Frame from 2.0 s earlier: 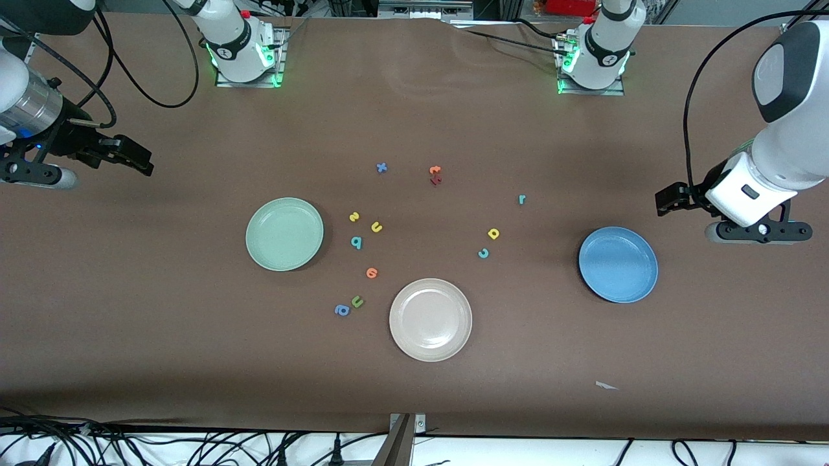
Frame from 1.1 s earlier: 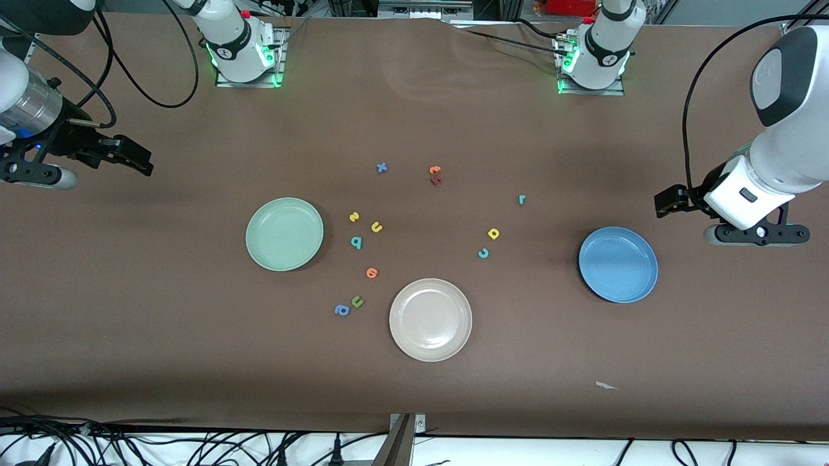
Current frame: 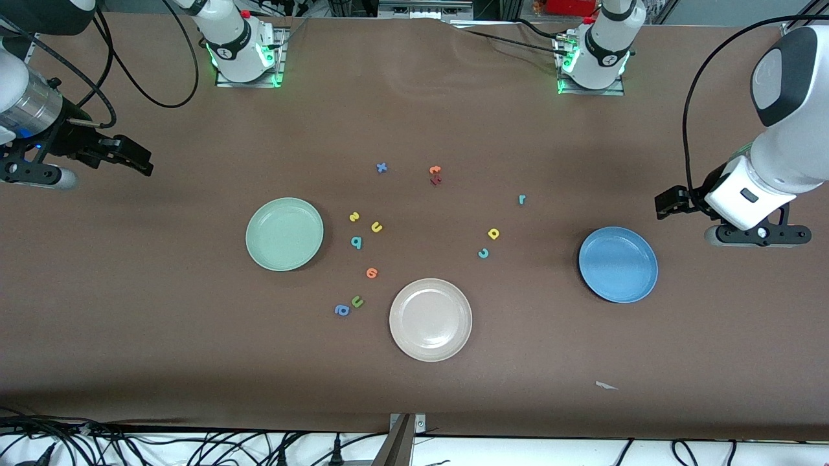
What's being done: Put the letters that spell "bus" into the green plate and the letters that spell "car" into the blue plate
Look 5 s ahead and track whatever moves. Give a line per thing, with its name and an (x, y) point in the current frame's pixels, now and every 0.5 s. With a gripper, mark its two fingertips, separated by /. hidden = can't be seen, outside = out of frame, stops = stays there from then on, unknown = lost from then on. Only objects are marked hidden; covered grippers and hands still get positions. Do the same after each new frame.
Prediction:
robot's left gripper: (659, 214)/(709, 215) (659, 214)/(709, 215) (659, 214)/(709, 215) (660, 214)/(709, 215) (660, 214)/(709, 215) (659, 215)/(708, 216) (658, 215)/(707, 216) (655, 220)/(703, 221) (623, 225)/(669, 228) (567, 235)/(610, 235) (517, 241)/(556, 240)
robot's right gripper: (102, 165)/(149, 171) (102, 165)/(149, 171) (102, 165)/(149, 171) (102, 165)/(149, 171) (102, 165)/(149, 171) (102, 165)/(149, 171) (102, 165)/(149, 171) (102, 165)/(149, 171) (103, 165)/(150, 171) (122, 166)/(169, 170) (210, 202)/(253, 204)

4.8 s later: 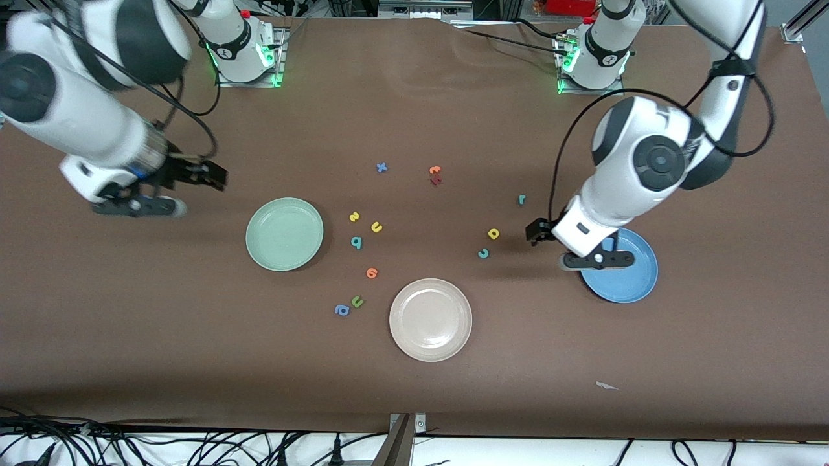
robot's left gripper: (535, 241)/(575, 240) (485, 242)/(522, 240) (462, 248)/(495, 248) (462, 249)/(495, 250) (467, 250)/(491, 251) (474, 253)/(484, 253) (478, 256)/(489, 256) (508, 258)/(519, 259) (574, 266)/(585, 269) (610, 270)/(624, 273) (600, 266)/(635, 276)
robot's right gripper: (172, 184)/(217, 185) (257, 214)/(296, 221) (286, 232)/(322, 237) (330, 241)/(362, 248) (345, 243)/(364, 247) (347, 243)/(362, 246) (349, 244)/(359, 246) (336, 252)/(345, 254) (295, 248)/(306, 249) (288, 238)/(308, 241) (280, 238)/(314, 242)

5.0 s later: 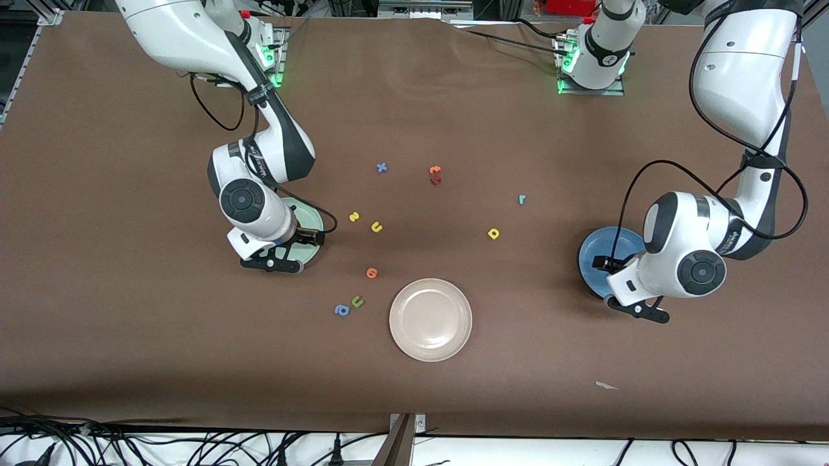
yellow letter s: (354, 216) (354, 216) hidden hidden hidden hidden hidden hidden (280, 228) hidden hidden
robot's left gripper: (601, 266)/(634, 276) (569, 267)/(604, 276) (527, 248)/(564, 251) (493, 234)/(528, 233) (475, 229)/(507, 226) (480, 232)/(504, 230) (482, 233)/(500, 231) (485, 234)/(498, 233) (486, 234)/(497, 233) (489, 236)/(500, 236) (541, 259)/(552, 259)
robot's right gripper: (279, 238)/(314, 242) (309, 221)/(340, 233) (336, 212)/(355, 226) (349, 211)/(362, 222) (352, 213)/(361, 221) (352, 216)/(358, 221) (313, 220)/(319, 224) (272, 226)/(279, 230) (267, 221)/(288, 231) (286, 216)/(316, 235) (352, 214)/(373, 233)

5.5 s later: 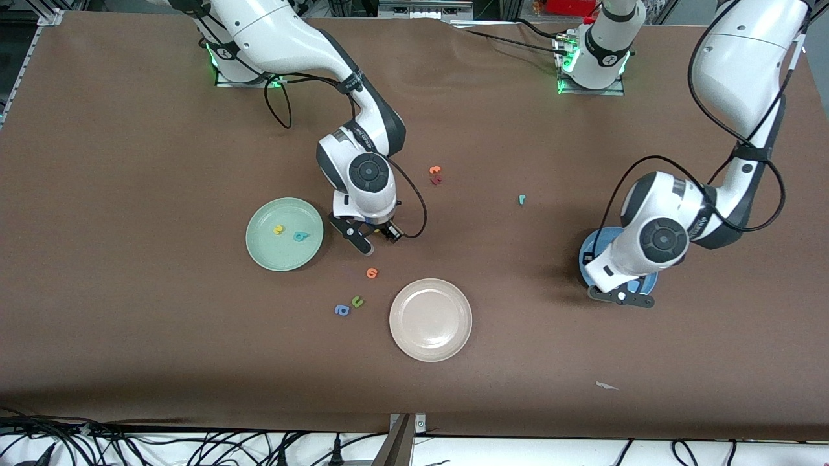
robot's left gripper: (596, 267)/(609, 270) (605, 263)/(628, 272) (556, 251)/(591, 261) (521, 225)/(554, 232) (512, 208)/(545, 215) (514, 200)/(542, 205) (509, 197)/(527, 199) (512, 197)/(527, 199) (514, 197)/(525, 199) (516, 197)/(522, 198) (521, 203)/(527, 204)
robot's right gripper: (373, 221)/(389, 236) (370, 221)/(384, 235) (373, 225)/(383, 234) (364, 228)/(372, 233) (320, 232)/(329, 236) (288, 230)/(297, 233) (282, 212)/(291, 216) (267, 212)/(293, 222) (248, 209)/(284, 222) (193, 209)/(235, 217) (135, 213)/(182, 211)

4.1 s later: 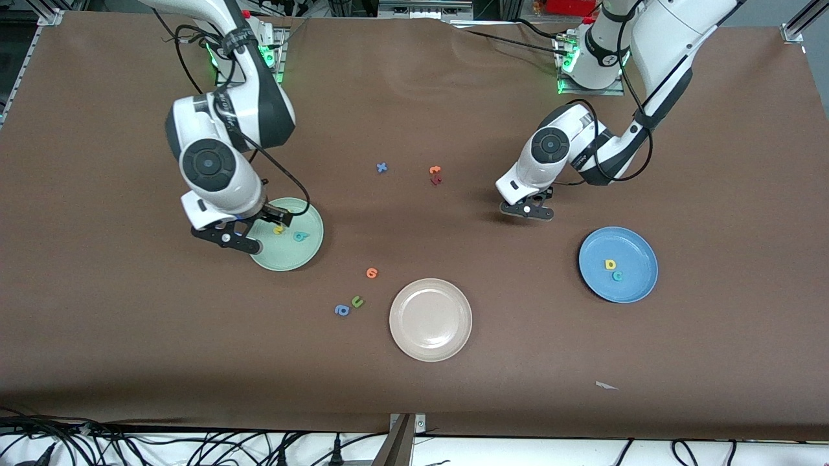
robot's left gripper: (515, 197)/(524, 199) (516, 197)/(522, 198) (524, 207)/(531, 207) (569, 231)/(576, 232) (616, 248)/(624, 250) (622, 263)/(655, 270) (664, 260)/(710, 264) (671, 249)/(716, 251) (690, 216)/(741, 217) (705, 191)/(759, 191) (705, 184)/(761, 187)
robot's right gripper: (242, 209)/(279, 221) (183, 208)/(225, 214) (132, 214)/(180, 211) (80, 199)/(133, 196) (91, 161)/(138, 160) (81, 162)/(131, 159) (85, 164)/(135, 161) (85, 173)/(135, 170) stops

